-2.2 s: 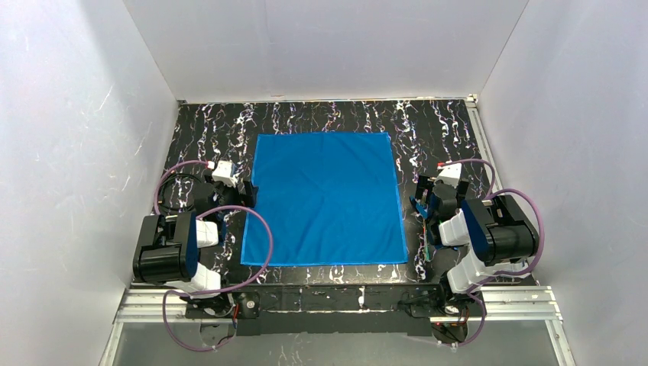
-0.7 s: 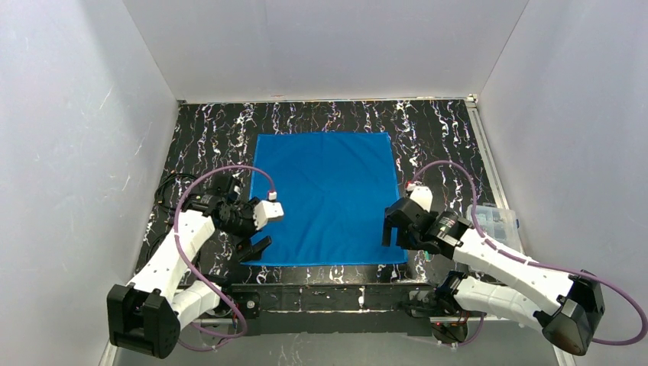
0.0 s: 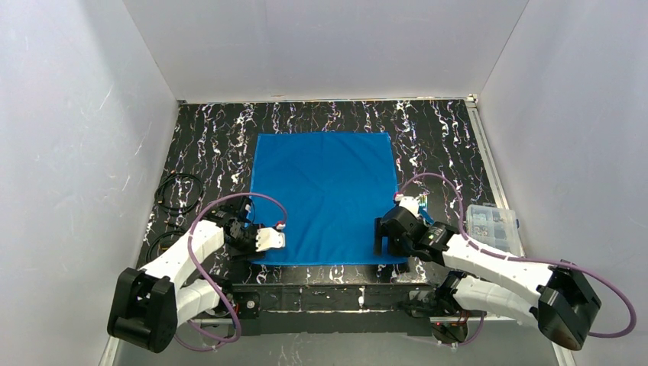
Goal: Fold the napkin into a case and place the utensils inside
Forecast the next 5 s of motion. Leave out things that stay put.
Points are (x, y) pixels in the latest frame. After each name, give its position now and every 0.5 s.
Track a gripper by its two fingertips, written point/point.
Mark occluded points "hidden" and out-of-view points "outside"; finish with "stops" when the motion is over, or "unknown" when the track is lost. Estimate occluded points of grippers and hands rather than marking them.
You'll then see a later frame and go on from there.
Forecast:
blue cloth napkin: (324, 199) (324, 199) (324, 199) (324, 199) (324, 199) (324, 199) (324, 199) (322, 196) (320, 193) (320, 186) (321, 178)
left gripper: (239, 262)/(259, 255) (246, 259)/(255, 254) (248, 256)/(253, 253) (248, 252)/(252, 250) (248, 249)/(252, 247) (248, 249)/(252, 247) (248, 249)/(252, 247) (249, 236)/(253, 234) (249, 222)/(253, 220) (248, 196)/(252, 194) (247, 168)/(251, 166)
right gripper: (378, 255)/(402, 258) (383, 259)/(404, 261) (389, 258)/(401, 260) (394, 255)/(400, 256) (396, 254)/(401, 255) (397, 257)/(403, 259) (399, 259)/(404, 261) (394, 236)/(399, 238) (389, 212)/(394, 214) (390, 190)/(395, 192) (391, 167)/(396, 170)

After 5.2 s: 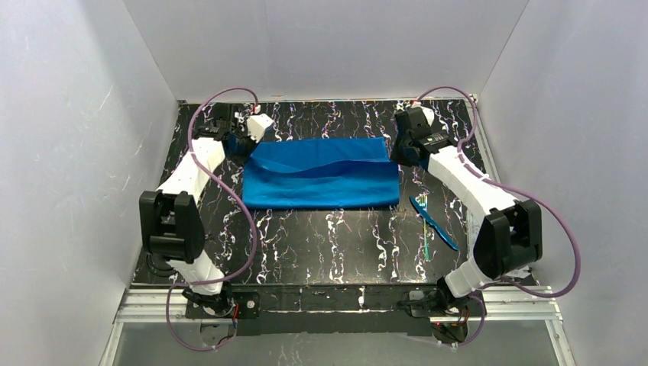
left gripper: (246, 159)/(250, 157) (247, 156)/(251, 154) (248, 155)/(252, 153) (249, 154)/(253, 153) (247, 153)/(258, 158) (253, 180)/(264, 185) (284, 194)/(294, 199) (311, 194)/(319, 196) (320, 195)/(326, 195) (314, 200)/(320, 201) (292, 201)/(298, 202)
right gripper: (391, 160)/(396, 163) (387, 153)/(392, 156) (385, 145)/(390, 148) (381, 138)/(387, 142) (375, 136)/(390, 143) (371, 149)/(385, 152) (347, 176)/(356, 176) (333, 195)/(339, 194) stops

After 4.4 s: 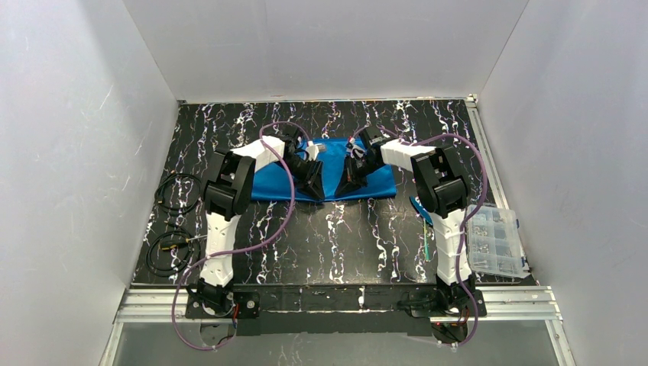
left gripper: (318, 200)/(324, 201) (297, 201)/(303, 202) (271, 200)/(278, 201) (251, 203)/(258, 204) (246, 193)/(253, 194) (255, 194)/(261, 195) (259, 202)/(265, 203) stops
right gripper: (335, 197)/(340, 196) (335, 197)/(340, 196) (335, 197)/(340, 196) (335, 197)/(340, 196) (336, 197)/(341, 196) (337, 197)/(342, 196) (337, 198)/(342, 197) (339, 199)/(344, 198) (349, 201)/(354, 200) (362, 204)/(367, 203) (383, 204)/(388, 203)

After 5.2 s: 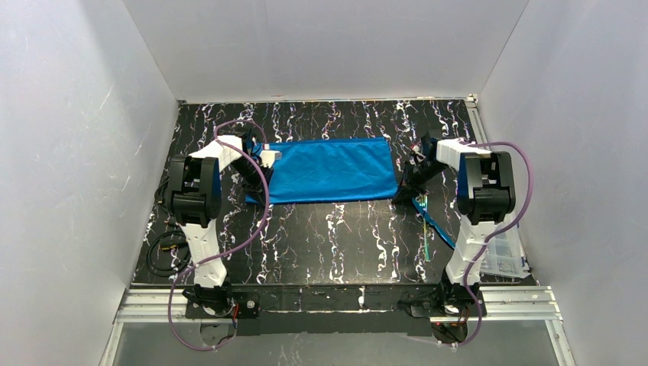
left gripper: (259, 202)/(265, 203) (259, 202)/(265, 203) (259, 202)/(265, 203) (251, 192)/(262, 198) (250, 190)/(264, 197) (254, 184)/(268, 191) (252, 178)/(265, 185) (248, 183)/(257, 188) (244, 187)/(250, 190) stops
right gripper: (393, 203)/(398, 202) (374, 185)/(380, 184) (379, 202)/(386, 203) (372, 183)/(381, 185) (369, 156)/(383, 160) (379, 167)/(399, 173) (382, 190)/(404, 200) (378, 191)/(399, 206) (376, 192)/(394, 210) (382, 193)/(395, 207) (386, 197)/(394, 205)

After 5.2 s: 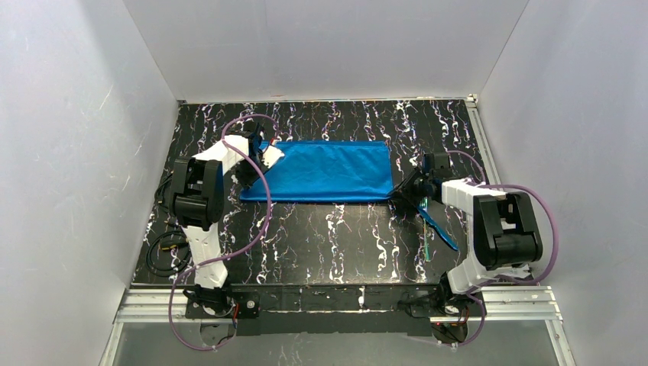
blue cloth napkin: (318, 173) (309, 173) (301, 173) (295, 173) (289, 173) (285, 173) stops
left gripper: (244, 187)/(250, 190) (246, 188)/(252, 191) (246, 189)/(252, 192) (236, 188)/(244, 191) (227, 187)/(235, 190) (230, 192)/(237, 195) (231, 193)/(238, 196) (231, 193)/(238, 196) (231, 193)/(238, 196) (226, 184)/(234, 187) (235, 190)/(242, 193)
right gripper: (389, 198)/(393, 204) (365, 179)/(370, 182) (341, 163)/(346, 165) (312, 167)/(316, 168) (282, 171)/(286, 172) (266, 172)/(270, 173) (254, 174)/(258, 175) (249, 185)/(254, 186) (245, 185)/(258, 189) (261, 174)/(278, 178) (317, 149)/(333, 155)

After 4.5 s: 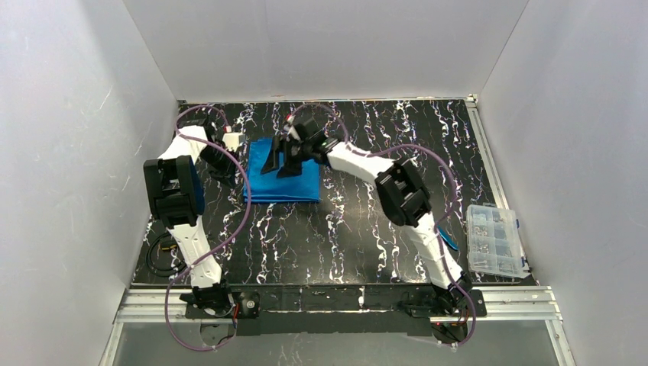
blue cloth napkin: (282, 170) (282, 170) (282, 170) (282, 171) (301, 183) (326, 198) (333, 202) (333, 202) stops
left gripper: (226, 183)/(234, 186) (236, 190)/(243, 193) (239, 190)/(246, 190) (239, 192)/(245, 192) (252, 202)/(258, 203) (261, 204)/(270, 207) (271, 194)/(281, 198) (291, 191)/(300, 194) (298, 192)/(305, 193) (298, 187)/(305, 188) (301, 180)/(308, 182)
right gripper: (262, 173)/(279, 177) (320, 147)/(337, 154) (313, 158)/(329, 166) (313, 163)/(323, 168) (334, 179)/(341, 181) (356, 193)/(369, 197) (351, 189)/(368, 193) (340, 182)/(353, 185) (337, 188)/(348, 191) stops

